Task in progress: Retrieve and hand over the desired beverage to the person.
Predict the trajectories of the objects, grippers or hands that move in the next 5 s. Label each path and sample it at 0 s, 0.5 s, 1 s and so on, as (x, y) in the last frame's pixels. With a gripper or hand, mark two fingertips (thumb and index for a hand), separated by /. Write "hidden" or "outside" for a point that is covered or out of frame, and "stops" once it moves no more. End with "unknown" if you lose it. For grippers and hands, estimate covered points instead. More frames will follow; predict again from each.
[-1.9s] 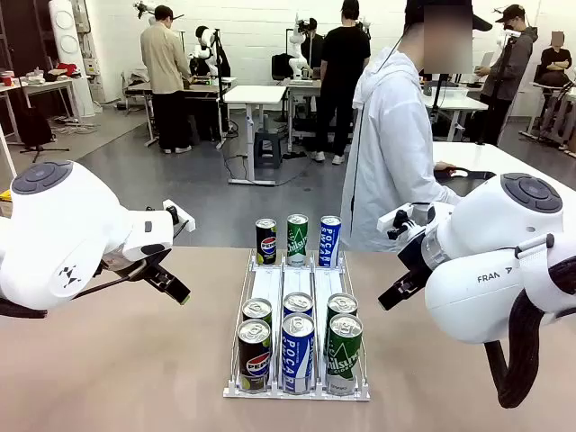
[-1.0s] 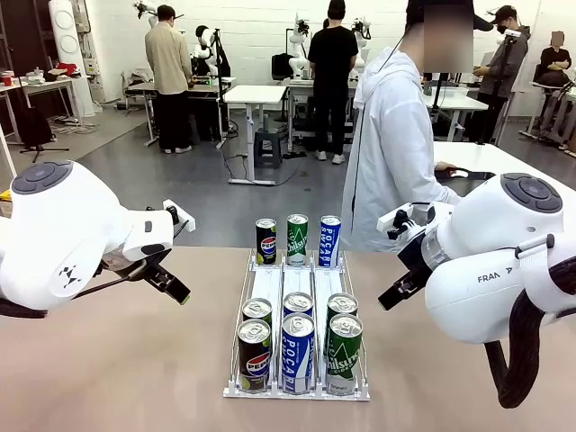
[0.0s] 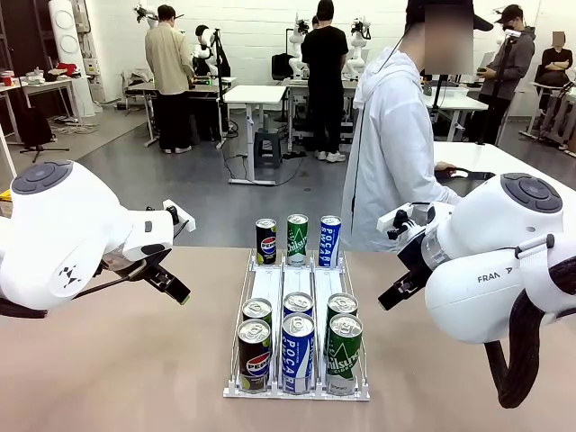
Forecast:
black serving tray: (480, 187) (480, 187) (480, 187) (478, 186) (451, 183) (411, 179) (344, 178) (300, 176) (298, 179) (296, 181) (290, 182)
hand on the left: outside outside (495, 200)/(500, 208) (473, 193)/(472, 202) (418, 185)/(416, 193) (359, 172)/(357, 179) (290, 164)/(289, 171) (248, 159)/(248, 167) (240, 161)/(240, 171) (230, 163)/(231, 173) (217, 164)/(220, 175)
hand on the right: (455, 166)/(449, 171) (455, 164)/(450, 170) (455, 163)/(451, 168) (461, 159)/(456, 166) (468, 163)/(463, 169) (451, 165)/(449, 174) (398, 170)/(396, 180) (363, 167)/(359, 176) stops
robot's left gripper: (185, 300)/(157, 279) (176, 257)/(146, 236) (137, 205)/(101, 174) (124, 196)/(85, 161) (127, 205)/(99, 180) (0, 137)/(9, 154) outside outside stops
robot's right gripper: (415, 285)/(385, 305) (443, 215)/(406, 239) (501, 178)/(452, 211) (500, 202)/(454, 234) (493, 205)/(457, 228) outside/(570, 190) outside stops

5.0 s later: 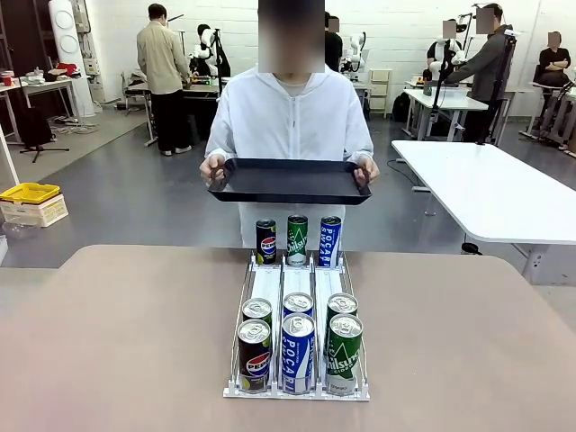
blue Pocari Sweat can: (329, 242) (329, 242) (329, 242) (329, 242) (329, 242) (330, 239) (331, 222) (336, 186) (338, 155) (333, 181) (328, 222)
hand on the left: (217, 164)/(220, 175) (217, 166)/(220, 176) (225, 163)/(225, 172) (234, 165)/(236, 175) stops
hand on the right: (367, 167)/(358, 175) (366, 169)/(358, 178) (363, 166)/(358, 176) (363, 170)/(364, 179) (345, 184)/(366, 196) (318, 214)/(345, 224) (320, 199)/(345, 208) (325, 162)/(350, 171) (327, 128)/(353, 138) (322, 156)/(348, 166) (319, 198)/(343, 208)

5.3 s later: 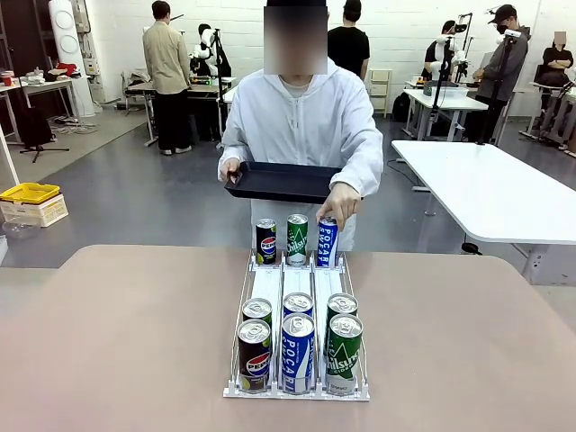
black serving tray: (293, 183) (293, 184) (292, 184) (290, 184) (294, 183) (299, 181) (304, 180) stops
hand on the left: (234, 168)/(234, 177) (231, 169)/(231, 179) (228, 170)/(229, 180) (226, 171)/(227, 181) (229, 169)/(231, 179) (236, 166)/(237, 176) (242, 164)/(242, 174) (244, 163)/(244, 173) (243, 163)/(243, 173) outside outside
hand on the right: (318, 220)/(341, 229) (339, 195)/(348, 205) (356, 174)/(353, 185) (354, 173)/(353, 185) (358, 171)/(357, 183) (365, 168)/(363, 180) stops
robot's left gripper: outside outside outside outside outside (171, 247)/(143, 236) (256, 240)/(204, 244) (264, 257)/(211, 260) (263, 252)/(210, 255) (271, 269)/(217, 269) (294, 299)/(239, 296)

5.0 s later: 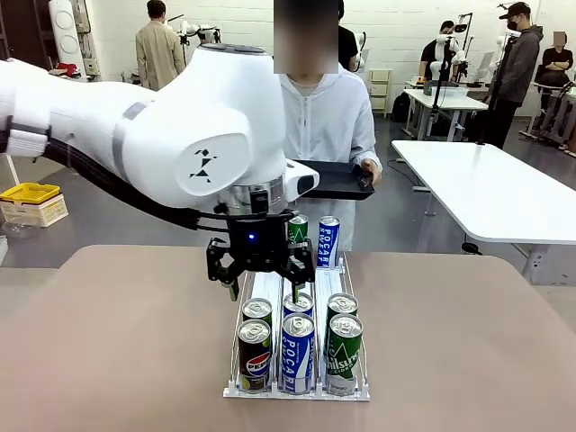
blue Pocari Sweat can: (297, 354) (297, 354) (297, 354) (297, 354) (297, 354) (297, 354) (297, 354) (297, 354) (297, 354) (295, 342) (286, 252)
blue Pocari Sweat can: (298, 329) (298, 329) (298, 329) (298, 329) (298, 329) (298, 329) (298, 329) (298, 329) (298, 329) (298, 329) (297, 347)
robot's left gripper: (294, 299)/(239, 296) (313, 313)/(258, 315) (326, 330)/(270, 330) (325, 330)/(271, 324) (325, 329)/(272, 324) (324, 327)/(272, 323) (324, 327)/(272, 323) (319, 330)/(281, 327) (316, 332)/(285, 329) (314, 325)/(282, 322) (307, 230)/(267, 228)

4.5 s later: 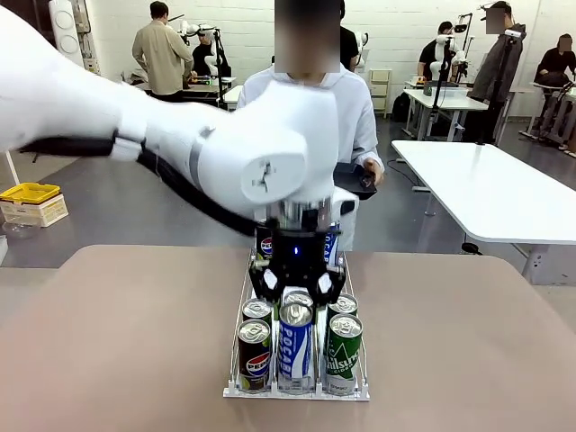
black serving tray: (307, 179) (305, 177) (303, 180) (300, 187) (297, 210) (293, 223) (292, 225) (294, 225) (295, 225) stops
blue Pocari Sweat can: (295, 342) (286, 252) (286, 208) (291, 194) (292, 191) (292, 191) (292, 191) (289, 190) (284, 188) (274, 186) (263, 185)
blue Pocari Sweat can: (298, 329) (297, 347) (297, 354) stops
hand on the left: outside (240, 161)/(239, 173) (236, 163)/(233, 176) (230, 166)/(223, 182) (223, 185)/(213, 206) (216, 198)/(205, 220) (214, 201)/(203, 223) (214, 202)/(204, 224) (214, 202)/(206, 223) (213, 203)/(208, 222) (212, 202)/(209, 219)
hand on the right: (371, 166)/(367, 178) (372, 164)/(368, 177) (375, 166)/(373, 182) (380, 172)/(379, 191) (383, 190)/(382, 215) (382, 199)/(382, 227) (380, 199)/(382, 228) (383, 200)/(384, 229) (388, 202)/(388, 231) (390, 202)/(391, 231) (391, 200)/(392, 228)
robot's left gripper: (314, 325)/(282, 322) (307, 230)/(267, 228) (306, 160)/(267, 162) (310, 158)/(272, 161) (312, 158)/(273, 161) (311, 158)/(273, 161) (311, 158)/(273, 161) (311, 158)/(273, 161) (309, 160)/(271, 162) (290, 154)/(258, 157) (277, 161)/(248, 161)

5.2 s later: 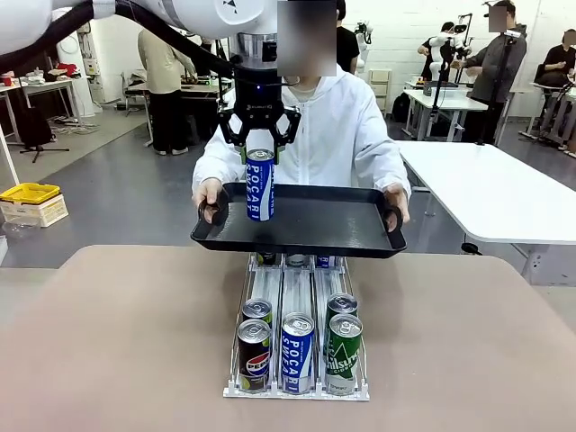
black serving tray: (299, 220) (300, 217) (299, 224) (301, 218) (300, 214) (301, 189) (299, 172) (297, 178) (301, 183) (296, 186) (295, 187)
blue Pocari Sweat can: (260, 185) (265, 192) (263, 203) (264, 195) (265, 192) (267, 169) (271, 153) (272, 160) (275, 167) (272, 170) (270, 172)
hand on the left: (212, 201)/(209, 218) (212, 199)/(211, 215) (213, 206)/(212, 223) (213, 200)/(212, 217) (215, 196)/(213, 212) (220, 175)/(219, 188) (232, 158)/(229, 169) (234, 164)/(233, 174) (238, 170)/(237, 180) (235, 174)/(235, 184) (234, 177)/(233, 187)
hand on the right: (392, 199)/(392, 226) (393, 197)/(393, 223) (383, 195)/(391, 229) (382, 191)/(392, 223) (381, 188)/(391, 220) (376, 174)/(383, 192) (363, 162)/(370, 175) (357, 173)/(364, 183) (359, 179)/(365, 188) (357, 181)/(363, 191) (365, 180)/(366, 193)
robot's left gripper: (276, 163)/(248, 163) (279, 169)/(252, 170) (280, 178)/(249, 179) (286, 177)/(245, 177) (288, 176)/(243, 176) (291, 159)/(242, 160) (279, 142)/(225, 141) (241, 166)/(194, 167) (239, 169)/(192, 171) (239, 169)/(192, 172) (197, 142)/(163, 146)

